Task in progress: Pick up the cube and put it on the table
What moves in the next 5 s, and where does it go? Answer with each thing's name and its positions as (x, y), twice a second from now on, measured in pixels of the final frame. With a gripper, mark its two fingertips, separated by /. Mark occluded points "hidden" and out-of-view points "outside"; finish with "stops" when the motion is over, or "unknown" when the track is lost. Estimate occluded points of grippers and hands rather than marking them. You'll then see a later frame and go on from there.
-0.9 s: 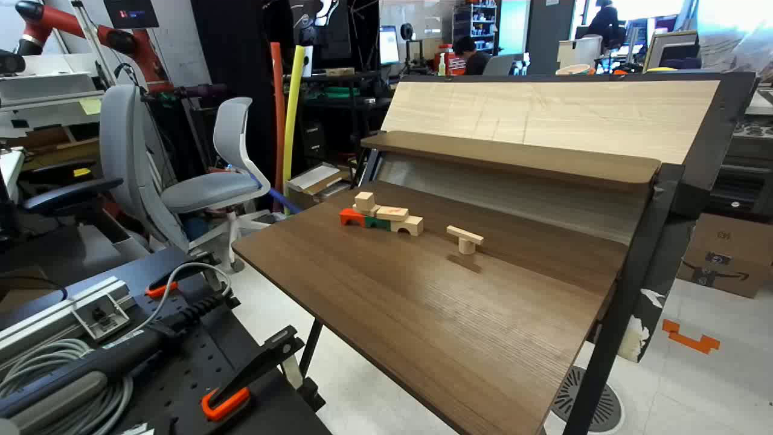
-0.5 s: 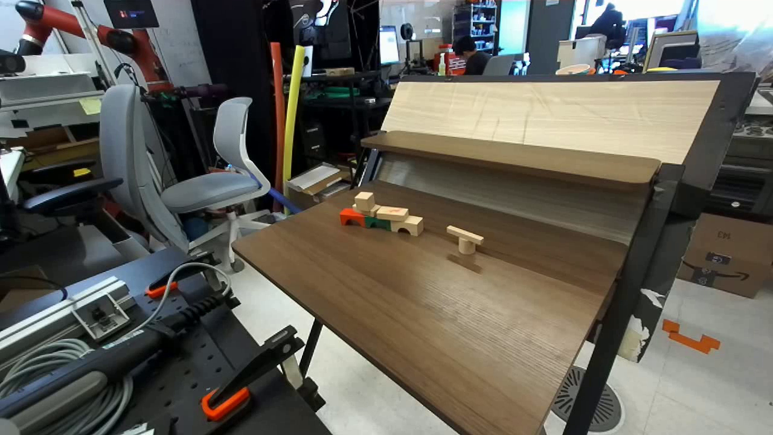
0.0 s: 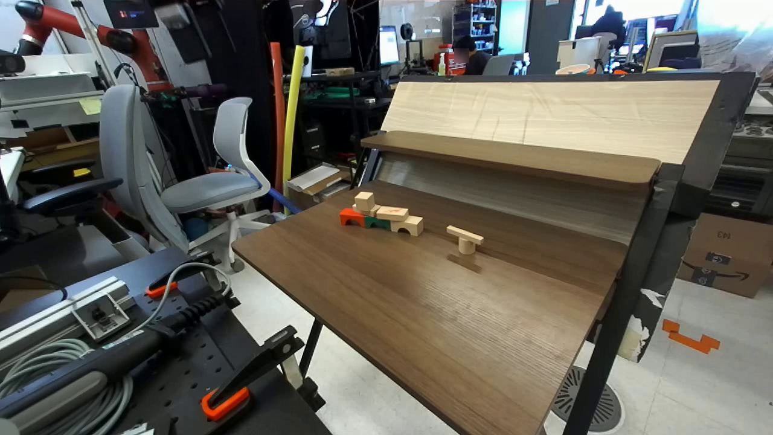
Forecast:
small wooden cube: (365, 201) (365, 201) (365, 201) (365, 201) (365, 201) (365, 201) (365, 201) (365, 201) (366, 201) (380, 198) (403, 193)
gripper: (200, 55)/(226, 52) (264, 126)/(294, 103) (303, 150)/(343, 123) (327, 161)/(369, 136) (339, 183)/(377, 161) (349, 195)/(382, 175) (351, 197)/(378, 178) (353, 197)/(377, 178) (357, 203)/(379, 183) (368, 203)/(377, 194) (382, 192)/(389, 184)

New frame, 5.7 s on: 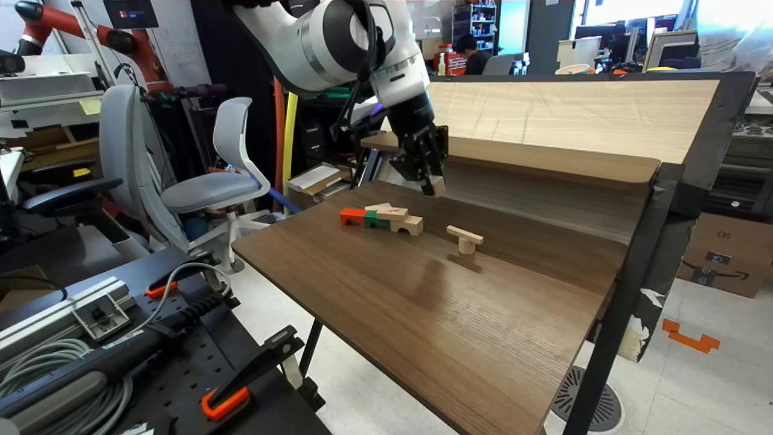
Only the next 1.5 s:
small wooden cube: (435, 186) (438, 214) (426, 236) (410, 244)
gripper: (430, 194)/(439, 186) (438, 219)/(450, 211) (418, 249)/(432, 241) (400, 249)/(414, 243)

